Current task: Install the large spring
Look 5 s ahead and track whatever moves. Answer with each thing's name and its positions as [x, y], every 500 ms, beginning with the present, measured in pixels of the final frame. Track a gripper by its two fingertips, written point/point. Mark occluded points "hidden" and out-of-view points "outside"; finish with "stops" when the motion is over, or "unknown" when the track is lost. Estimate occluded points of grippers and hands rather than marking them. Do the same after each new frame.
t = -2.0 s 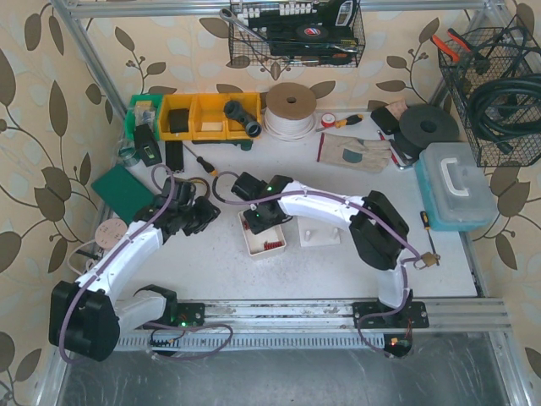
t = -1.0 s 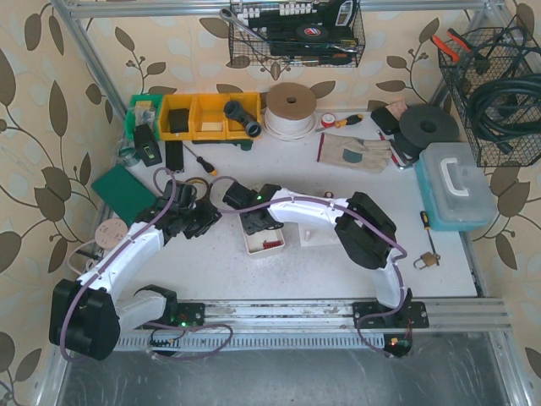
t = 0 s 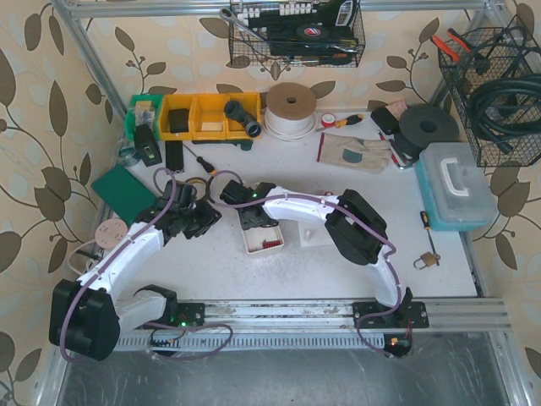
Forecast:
large red spring: hidden hidden hidden hidden hidden hidden hidden [252, 214] [266, 203] [269, 200] [271, 197]
robot's left gripper: [210, 223]/[220, 215] [211, 223]/[220, 215] [211, 223]/[220, 215] [211, 222]/[220, 214] [211, 222]/[219, 215] [211, 222]/[219, 214] [211, 220]/[220, 213] [223, 209]/[230, 202] [249, 181]/[250, 170] [260, 190]/[261, 179] [272, 204]/[273, 193]
robot's right gripper: [249, 220]/[267, 216] [243, 219]/[270, 213] [244, 223]/[271, 219] [241, 217]/[266, 215] [245, 220]/[264, 218] [248, 220]/[262, 218] [247, 226]/[261, 220] [250, 218]/[262, 212] [262, 210]/[268, 200] [266, 207]/[271, 196] [267, 206]/[271, 194]

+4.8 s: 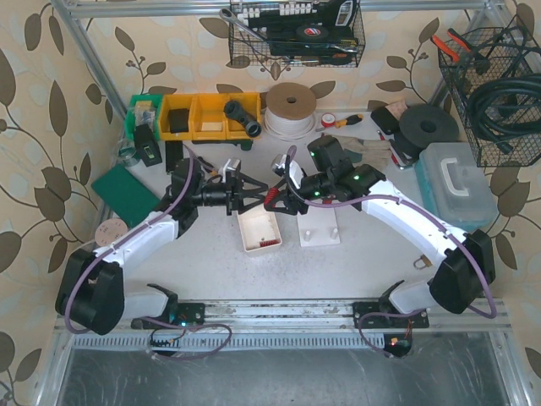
large red spring: [270, 197] [271, 198] [271, 199] [271, 199] [270, 197] [270, 193] [271, 186] [270, 181] [263, 194] [252, 222] [254, 221]
robot's left gripper: [266, 198]/[267, 187] [273, 199]/[275, 189] [274, 198]/[275, 190] [274, 199]/[276, 187] [276, 199]/[277, 189] [276, 199]/[277, 189] [276, 196]/[277, 190] [272, 180]/[274, 173] [255, 203]/[261, 204] [250, 222]/[256, 228] [253, 222]/[259, 229]
robot's right gripper: [267, 206]/[271, 194] [267, 205]/[272, 194] [267, 207]/[271, 195] [267, 207]/[271, 195] [267, 205]/[271, 192] [268, 202]/[272, 189] [269, 200]/[274, 187] [277, 188]/[294, 169] [297, 156]/[311, 158] [269, 202]/[282, 213] [254, 210]/[267, 220]

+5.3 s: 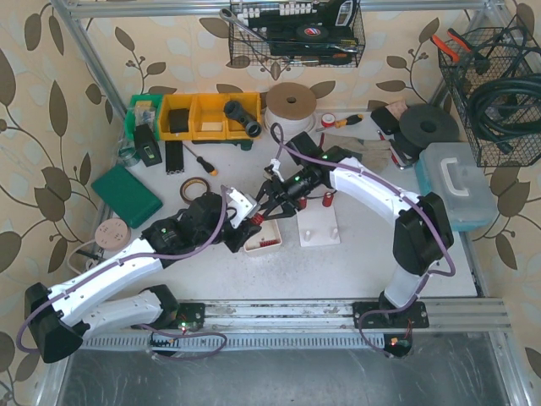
large red spring: [254, 221] [255, 222] [255, 222] [264, 215] [316, 211] [338, 223] [337, 226] [336, 228] [335, 231] stops
robot's left gripper: [253, 221]/[259, 228] [252, 222]/[258, 229] [251, 222]/[258, 229] [239, 210]/[258, 225] [234, 207]/[253, 216] [234, 212]/[257, 219] [235, 214]/[258, 221] [235, 214]/[258, 221] [235, 214]/[257, 221] [232, 215]/[254, 221] [228, 223]/[250, 225]
robot's right gripper: [251, 210]/[263, 218] [252, 216]/[260, 222] [253, 220]/[256, 222] [259, 211]/[264, 213] [319, 205]/[326, 203] [335, 226]/[342, 224] [330, 222]/[337, 219] [333, 227]/[340, 224] [333, 228]/[339, 226] [327, 227]/[343, 221] [331, 208]/[348, 205]

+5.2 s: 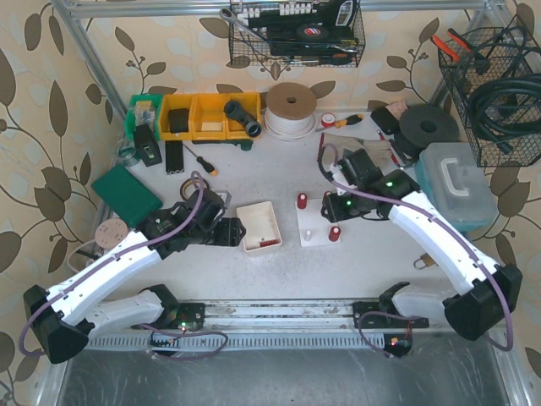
large red spring: [269, 243] [269, 243] [268, 241] [264, 236] [255, 229] [247, 224] [243, 222] stops
white plastic tray: [259, 228] [259, 228] [256, 229] [249, 229] [243, 225] stops
robot's left gripper: [222, 231]/[244, 232] [208, 228]/[231, 228] [199, 227]/[221, 226] [196, 229]/[218, 228] [196, 231]/[217, 230] [199, 225]/[220, 224] [222, 220]/[238, 219] [227, 220]/[243, 221] [230, 221]/[245, 223] [234, 219]/[246, 221] [237, 218]/[245, 220]
robot's right gripper: [322, 213]/[337, 210] [269, 219]/[284, 215] [272, 224]/[274, 224] [262, 218]/[263, 217] [248, 211]/[250, 206] [235, 192]/[262, 177] [297, 179]/[330, 187] [318, 161]/[345, 174] [319, 162]/[343, 174] [311, 170]/[333, 179] [311, 175]/[332, 183]

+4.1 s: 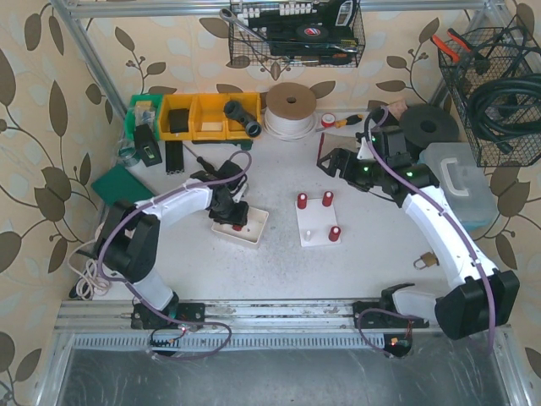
large red spring: [239, 222] [240, 222] [241, 221] [245, 213] [253, 187] [266, 167] [271, 163] [272, 166] stops
robot's left gripper: [232, 221]/[246, 223] [234, 220]/[245, 221] [237, 218]/[246, 219] [243, 211]/[252, 211] [248, 185]/[253, 179] [265, 164]/[265, 156] [270, 163]/[269, 155] stops
robot's right gripper: [319, 163]/[342, 175] [311, 172]/[333, 181] [311, 178]/[333, 186] [309, 192]/[328, 197] [301, 185]/[316, 187] [288, 175]/[298, 183] [280, 171]/[288, 179] [280, 165]/[284, 173] [278, 166]/[284, 175] [273, 166]/[278, 174] [274, 168]/[278, 172]

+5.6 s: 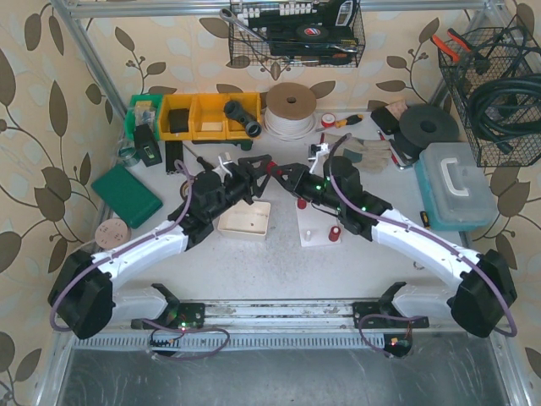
large red spring: [274, 169] [295, 187] [315, 223] [310, 229] [309, 233] [308, 238] stops
robot's left gripper: [270, 171]/[269, 157] [244, 176]/[257, 162] [217, 210]/[237, 207] [196, 209]/[220, 208] [191, 206]/[217, 206] [190, 206]/[216, 205] [179, 202]/[209, 202] [139, 200]/[170, 193] [140, 206]/[168, 201] [158, 197]/[185, 197] [158, 192]/[185, 192]
robot's right gripper: [273, 169]/[277, 173] [295, 189]/[303, 190] [314, 226]/[323, 224] [309, 232]/[318, 229] [307, 234]/[315, 231] [299, 237]/[319, 228] [295, 214]/[324, 202] [361, 183]/[398, 182] [374, 202]/[408, 205] [363, 192]/[395, 190] [364, 182]/[396, 181]

